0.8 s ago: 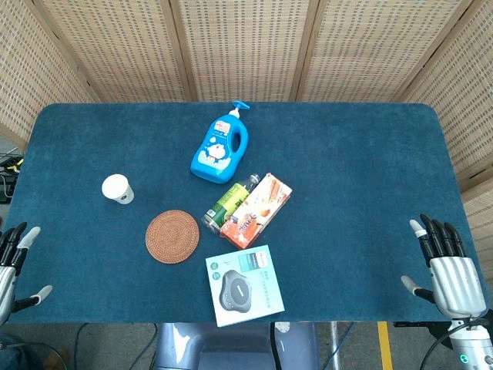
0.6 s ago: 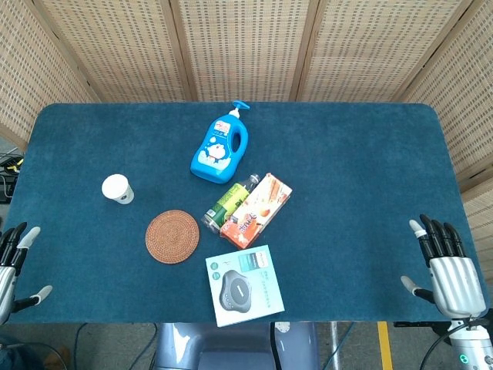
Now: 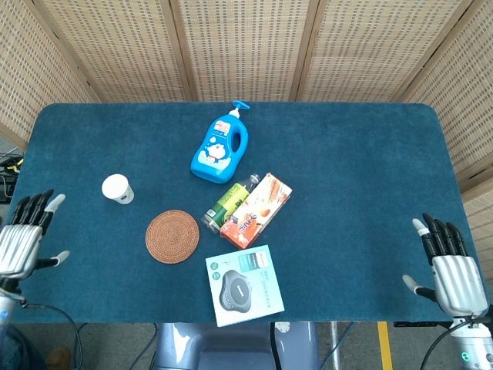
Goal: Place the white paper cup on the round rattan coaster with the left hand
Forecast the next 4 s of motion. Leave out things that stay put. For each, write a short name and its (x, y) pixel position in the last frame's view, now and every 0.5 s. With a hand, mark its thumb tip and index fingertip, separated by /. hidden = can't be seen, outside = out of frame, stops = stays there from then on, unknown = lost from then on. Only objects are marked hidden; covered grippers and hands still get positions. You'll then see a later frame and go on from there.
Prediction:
white paper cup: (118, 189) (118, 189) (118, 189) (116, 187) (138, 208) (158, 226) (167, 234) stops
left robot hand: (68, 253)/(63, 196) (106, 216)/(114, 166) (117, 202)/(124, 154) (119, 198)/(125, 161) (139, 220)/(153, 181) (157, 239)/(177, 201) (166, 247)/(188, 212) (163, 247)/(186, 209) (156, 247)/(183, 202)

